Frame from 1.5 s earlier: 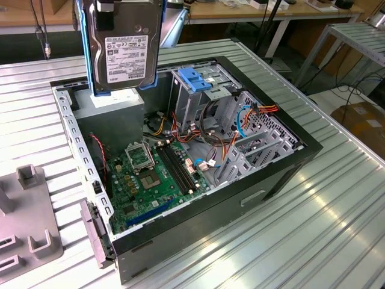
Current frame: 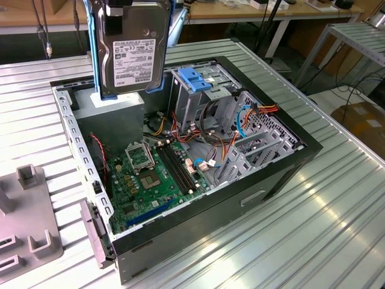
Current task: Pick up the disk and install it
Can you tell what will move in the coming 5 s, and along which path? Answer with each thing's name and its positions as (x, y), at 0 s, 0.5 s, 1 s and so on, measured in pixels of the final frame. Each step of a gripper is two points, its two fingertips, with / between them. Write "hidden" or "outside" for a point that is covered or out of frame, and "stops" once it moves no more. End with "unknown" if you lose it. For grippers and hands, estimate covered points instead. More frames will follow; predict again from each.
hard disk in blue caddy: (131, 45) (136, 46) (140, 48) (144, 50) (149, 51) (152, 52) (155, 53) (158, 54) (161, 55) (164, 56) (168, 58)
gripper: (108, 25)/(115, 35) (110, 26)/(117, 36) (113, 27)/(120, 37) (118, 28)/(125, 39) (126, 30)/(134, 41) (129, 31)/(137, 42) (132, 32)/(139, 43) (135, 34)/(143, 44) (139, 35)/(147, 46) (142, 36)/(151, 47) (145, 37)/(154, 48)

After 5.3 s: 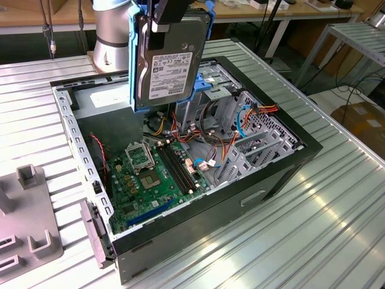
hard disk in blue caddy: (171, 59) (175, 60) (178, 62) (181, 63) (186, 64) (189, 65) (193, 66) (197, 67) (200, 68) (204, 69) (208, 70)
gripper: (147, 38)/(156, 49) (152, 40)/(160, 51) (155, 41)/(164, 52) (159, 42)/(168, 54) (162, 43)/(171, 55) (167, 44)/(176, 56) (171, 46)/(180, 57) (175, 47)/(185, 58) (179, 48)/(189, 59) (184, 49)/(194, 60) (187, 49)/(197, 61)

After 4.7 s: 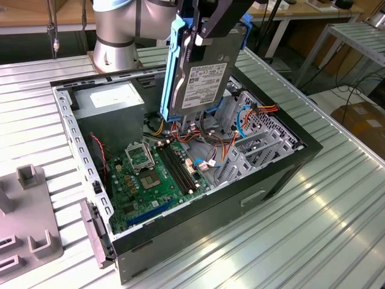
hard disk in blue caddy: (206, 70) (209, 71) (213, 72) (216, 72) (220, 73) (225, 75) (230, 76) (234, 78) (237, 81) (240, 83) (244, 85)
gripper: (185, 49)/(195, 60) (188, 50)/(198, 61) (193, 50)/(203, 62) (197, 51)/(208, 62) (202, 52)/(212, 63) (207, 53)/(218, 64) (214, 56)/(225, 67) (217, 58)/(228, 69) (220, 60)/(232, 72) (224, 62)/(235, 74) (228, 65)/(240, 77)

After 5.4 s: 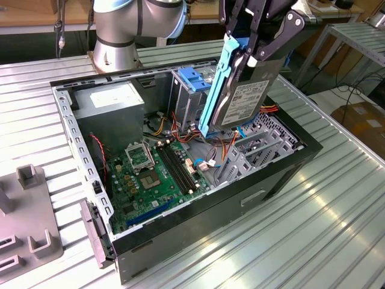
hard disk in blue caddy: (247, 87) (250, 90) (255, 92) (259, 93) (264, 94) (270, 94) (277, 93) (281, 93) (286, 93) (286, 94) (285, 96)
gripper: (231, 66)/(243, 79) (234, 68)/(246, 80) (239, 71)/(251, 83) (245, 73)/(257, 85) (249, 74)/(262, 86) (254, 74)/(267, 86) (266, 73)/(279, 84) (276, 71)/(289, 82) (279, 73)/(291, 83) (278, 75)/(290, 86) (276, 77)/(288, 88)

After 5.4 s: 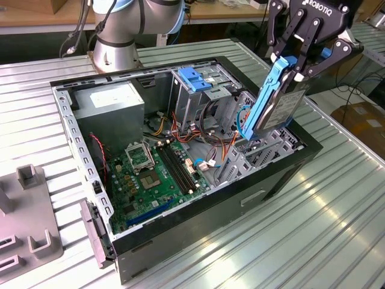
hard disk in blue caddy: (283, 98) (281, 100) (279, 103) (277, 105) (275, 108) (273, 110) (272, 112) (271, 114) (271, 116) stops
gripper: (275, 79)/(287, 89) (273, 82)/(285, 92) (271, 85)/(283, 95) (269, 88)/(281, 98) (267, 90)/(278, 100) (266, 92)/(277, 102) (264, 95)/(275, 106) (263, 98)/(273, 108) (262, 99)/(273, 109) stops

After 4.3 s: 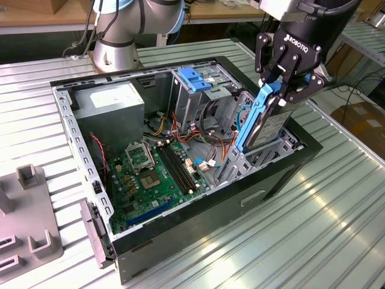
hard disk in blue caddy: (271, 117) (270, 117) (266, 125) (256, 143) (247, 158) stops
gripper: (262, 100)/(272, 110) (261, 101)/(271, 111) (261, 102)/(271, 112) (261, 101)/(272, 112) (259, 99)/(274, 114) (261, 102)/(271, 112) (264, 111)/(264, 112) (262, 115)/(263, 116) (262, 119)/(262, 119) (264, 121)/(264, 121) (264, 122)/(264, 122)

